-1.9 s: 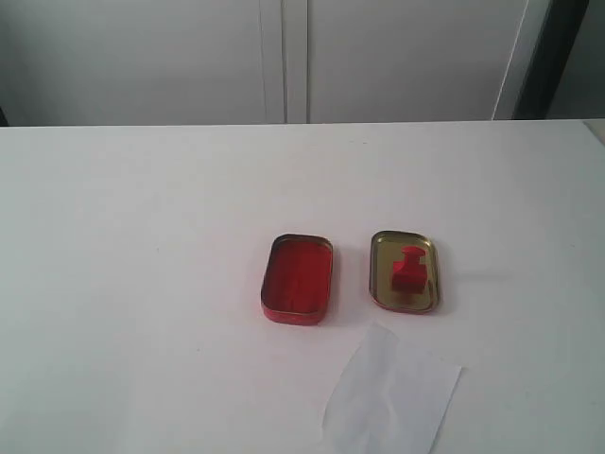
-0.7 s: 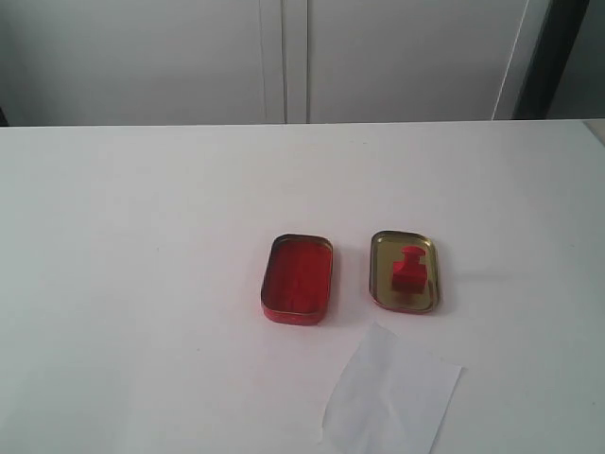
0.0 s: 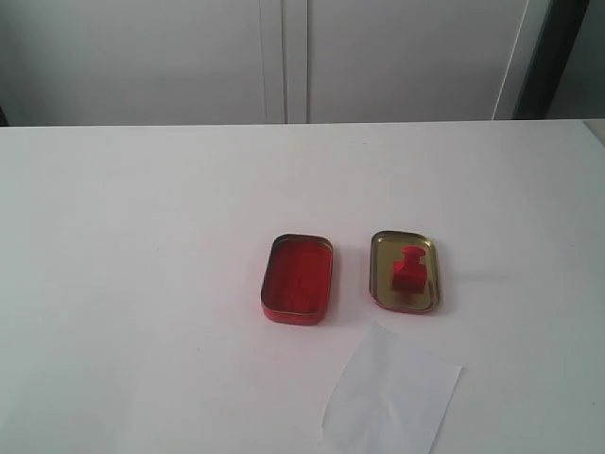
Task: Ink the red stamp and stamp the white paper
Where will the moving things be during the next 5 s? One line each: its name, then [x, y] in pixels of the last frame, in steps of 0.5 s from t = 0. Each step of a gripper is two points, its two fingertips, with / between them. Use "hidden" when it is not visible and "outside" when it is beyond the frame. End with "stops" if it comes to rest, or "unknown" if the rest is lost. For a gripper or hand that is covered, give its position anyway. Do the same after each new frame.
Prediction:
robot's right gripper: outside outside outside [563, 275]/[563, 275] [513, 268]/[513, 268] [480, 250]/[480, 250] [435, 242]/[435, 242] [424, 244]/[424, 244] [413, 246]/[411, 223] [412, 262]/[407, 236] [406, 272]/[402, 246]

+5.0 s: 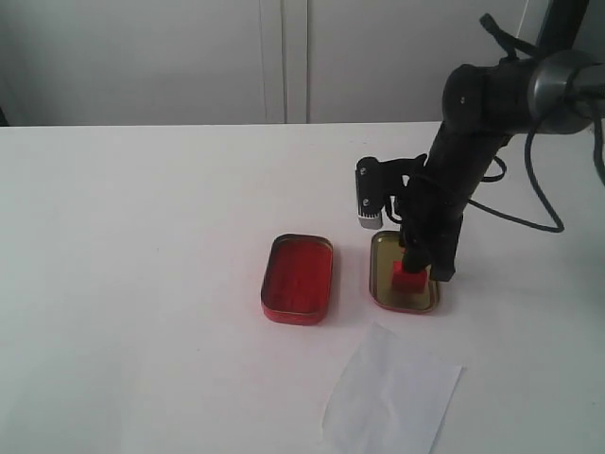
red stamp: [409, 270] [409, 270] [411, 247] [407, 230] [387, 226] [329, 236] [298, 248] [298, 267] [306, 258] [303, 264] [306, 264]
robot's right gripper: [406, 272]/[402, 246] [403, 275]/[401, 261] [403, 266]/[402, 257] [402, 235]/[403, 226] [375, 237]/[377, 228] [326, 243]/[328, 233] [286, 263]/[290, 254] [288, 269]/[293, 261] [296, 261]/[301, 254] [295, 271]/[300, 263] [296, 274]/[301, 266]

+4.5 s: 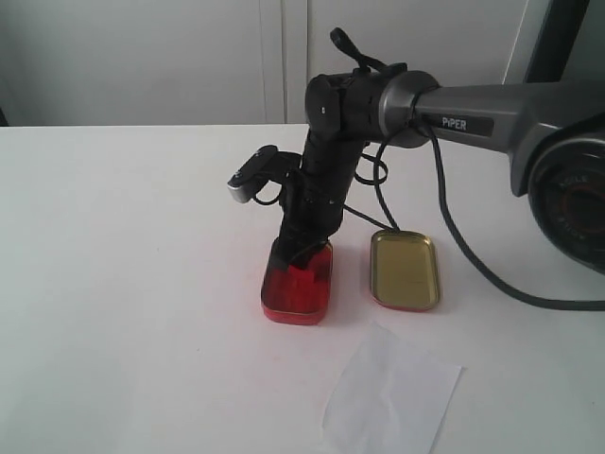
red stamp: [303, 264] [306, 264] [308, 265] [310, 263] [312, 251] [320, 247] [346, 259] [400, 275] [435, 311] [433, 340] [423, 367]
robot's right gripper: [295, 271]/[300, 263] [296, 274]/[301, 266] [297, 271]/[302, 264] [301, 266]/[306, 258] [299, 253]/[304, 246] [301, 245]/[306, 238] [334, 259]/[340, 251] [387, 273]/[394, 265] [419, 309]/[427, 300] [428, 349]/[435, 341] [401, 373]/[409, 364]

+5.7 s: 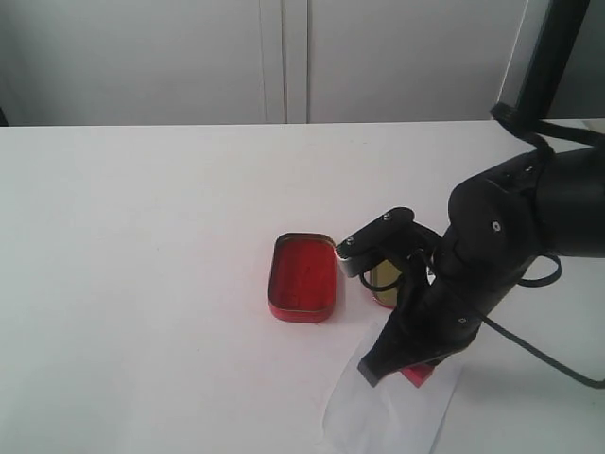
red stamp: [419, 365] [413, 376] [407, 370] [398, 359] [391, 352] [391, 352] [393, 354] [401, 364] [414, 381] [424, 390] [422, 387]
white paper: [391, 398] [391, 398] [386, 393] [375, 383] [369, 377] [369, 377] [371, 379] [378, 387] [391, 399] [400, 408] [400, 408]
robot's right gripper: [402, 359]/[412, 351] [397, 369]/[407, 362] [400, 383]/[410, 376] [383, 365]/[392, 358] [382, 364]/[391, 358] [383, 366]/[393, 359] [383, 366]/[393, 359] [394, 374]/[404, 368] [401, 378]/[411, 372] [412, 388]/[423, 381] [407, 379]/[417, 372]

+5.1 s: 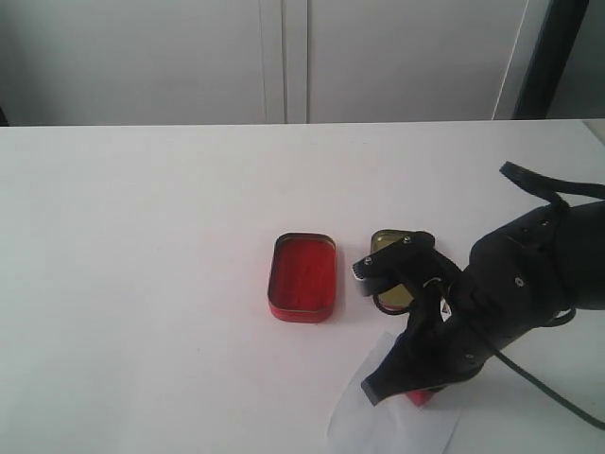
red stamp: [422, 386] [412, 345] [409, 328] [400, 303] [336, 316] [275, 360] [262, 376] [266, 379] [269, 378] [273, 377] [285, 377]
robot's right gripper: [407, 379]/[417, 372] [399, 337]/[409, 331] [396, 320]/[407, 313] [388, 296]/[398, 294] [325, 307]/[335, 307] [263, 353]/[273, 352] [244, 373]/[254, 372] [251, 375]/[262, 374] [243, 371]/[273, 370] [255, 357]/[287, 358] [285, 328]/[311, 330]

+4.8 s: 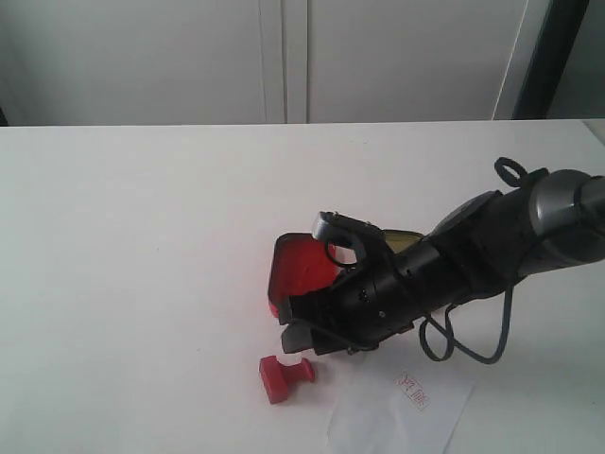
robot's right gripper: [276, 346]/[306, 348] [301, 308]/[302, 308] [391, 322]/[391, 322] [477, 305]/[477, 305] [563, 280]/[563, 280] outside outside outside outside outside outside

